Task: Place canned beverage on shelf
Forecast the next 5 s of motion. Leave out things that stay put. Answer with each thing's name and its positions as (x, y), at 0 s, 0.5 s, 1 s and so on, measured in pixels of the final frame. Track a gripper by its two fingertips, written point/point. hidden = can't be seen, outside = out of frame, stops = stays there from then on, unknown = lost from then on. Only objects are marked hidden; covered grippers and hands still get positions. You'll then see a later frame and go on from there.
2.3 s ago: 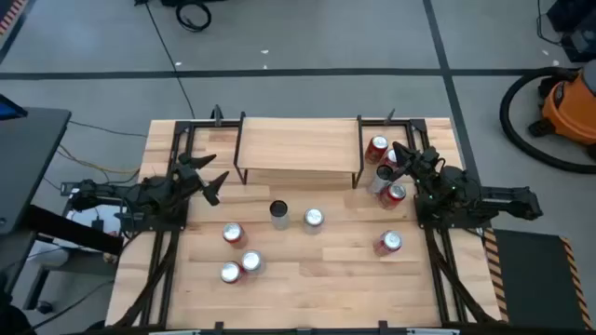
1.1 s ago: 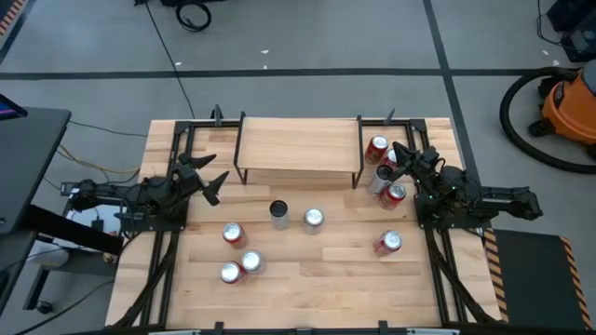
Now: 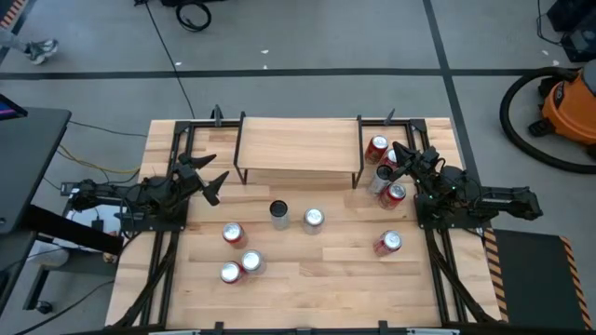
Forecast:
robot's left gripper: (217, 156)/(229, 172) (217, 157)/(227, 169) (215, 154)/(223, 165) (216, 154)/(223, 164) (214, 153)/(222, 162) (220, 159)/(224, 171) (230, 169)/(233, 185) (238, 171)/(240, 190) (251, 187)/(252, 206) (263, 194)/(263, 215) (278, 203)/(274, 225)
robot's right gripper: (393, 142)/(394, 142) (393, 142)/(394, 142) (395, 140)/(395, 140) (391, 143)/(391, 143) (389, 145)/(389, 145) (394, 140)/(394, 140) (392, 143)/(392, 143) (392, 143)/(393, 143) (388, 152)/(388, 152) (385, 154)/(387, 148) (371, 160)/(375, 150)

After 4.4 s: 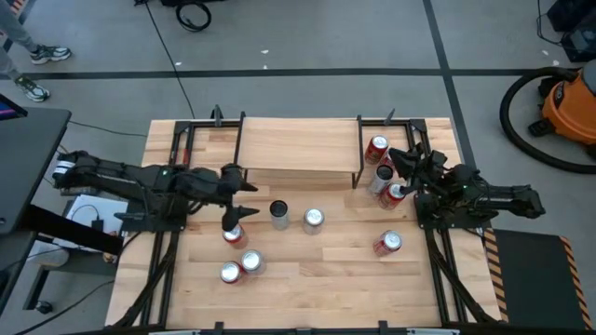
robot's left gripper: (258, 191)/(260, 211) (274, 199)/(272, 221) (280, 205)/(275, 226) (269, 199)/(265, 219) (262, 190)/(262, 207) (264, 187)/(267, 202) (264, 190)/(267, 205) (263, 191)/(266, 206) (257, 200)/(259, 215) (262, 186)/(266, 201) (262, 194)/(266, 209)
robot's right gripper: (388, 151)/(389, 148) (375, 158)/(379, 148) (354, 171)/(359, 160) (321, 192)/(325, 178) (297, 211)/(299, 197) (289, 217)/(291, 203) (288, 216)/(289, 203) (286, 210)/(288, 197) (286, 206)/(289, 193) (283, 212)/(284, 198) (285, 204)/(287, 191)

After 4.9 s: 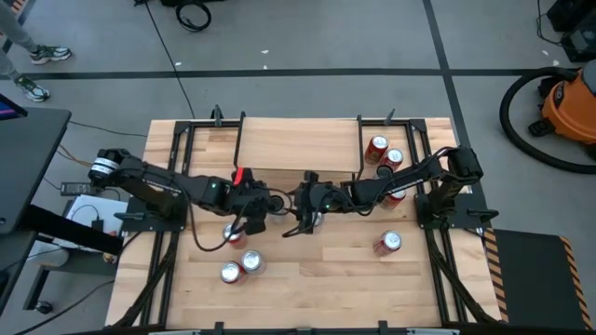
silver can with black top: (276, 209) (276, 209) (276, 209) (276, 210) (277, 211) (278, 212) (276, 208) (272, 184) (266, 153) (267, 128) (260, 118)
robot's left gripper: (262, 192)/(266, 207) (262, 205)/(265, 220) (262, 199)/(264, 219) (270, 192)/(271, 213) (277, 198)/(276, 219) (278, 202)/(278, 219) (275, 197)/(275, 212) (269, 172)/(268, 188) (262, 137)/(263, 152) (262, 112)/(264, 126) (255, 103)/(258, 116)
robot's right gripper: (284, 207)/(286, 193) (286, 204)/(289, 191) (286, 210)/(288, 196) (293, 208)/(295, 192) (298, 208)/(300, 192) (304, 207)/(306, 191) (307, 207)/(309, 191) stops

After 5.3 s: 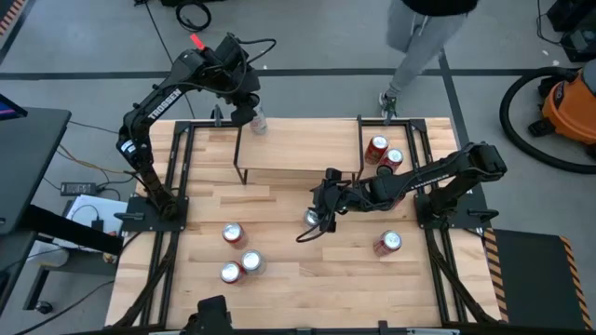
robot's left gripper: (252, 101)/(255, 114) (252, 101)/(256, 114) (252, 97)/(257, 114) (257, 88)/(262, 108) (275, 135)/(274, 155) (267, 202)/(263, 220) (252, 216)/(248, 234) (237, 216)/(235, 235) (237, 215)/(235, 238) (238, 218)/(236, 241) (234, 221)/(233, 242)
robot's right gripper: (308, 207)/(310, 192) (307, 208)/(309, 192) (307, 209)/(309, 193) (306, 209)/(308, 193) (316, 205)/(319, 190) (321, 210)/(325, 193) (317, 213)/(319, 197) (310, 214)/(311, 197) stops

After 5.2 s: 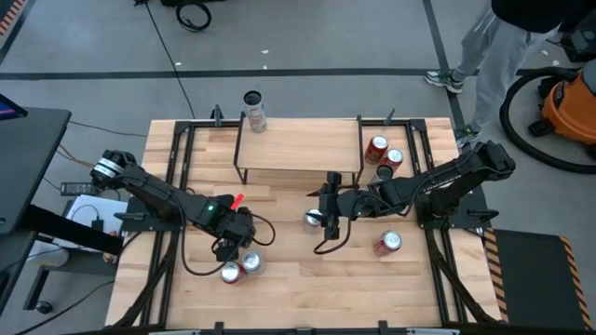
red cola can: hidden hidden hidden hidden (246, 229) (245, 230) hidden hidden hidden (250, 223) (257, 219)
robot's left gripper: (233, 221)/(235, 239) (238, 210)/(248, 227) (245, 209)/(252, 229) (247, 211)/(240, 232) (247, 211)/(239, 232) (245, 212)/(241, 230) (240, 209)/(248, 226) (244, 206)/(250, 228) (246, 204)/(239, 226) (249, 207)/(246, 226) (253, 205)/(254, 222)

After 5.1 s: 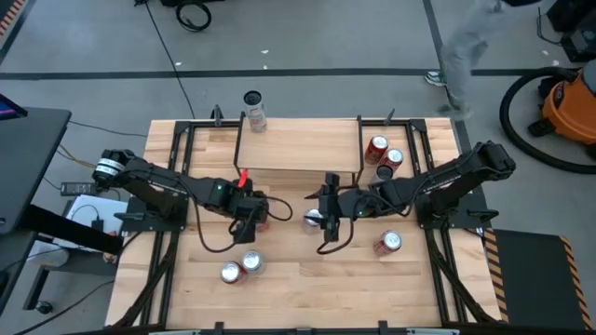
red cola can: (258, 219) (269, 197) (279, 176) (283, 155) (279, 140) (284, 140) (285, 139) (285, 139) (285, 139) (283, 137) (282, 128)
robot's left gripper: (254, 205)/(254, 222) (263, 193)/(265, 210) (274, 167)/(277, 185) (277, 132)/(280, 149) (275, 125)/(279, 142) (278, 120)/(282, 141) (286, 120)/(290, 144) (280, 159)/(282, 184) (261, 190)/(264, 214) (248, 191)/(251, 213) (243, 187)/(247, 207)
robot's right gripper: (304, 216)/(305, 199) (314, 209)/(316, 192) (321, 207)/(324, 191) (327, 201)/(330, 185) (325, 201)/(328, 184) (324, 202)/(327, 185) (319, 201)/(323, 184) (314, 193)/(318, 177) (293, 175)/(300, 161) (286, 156)/(295, 144) (290, 140)/(300, 129)

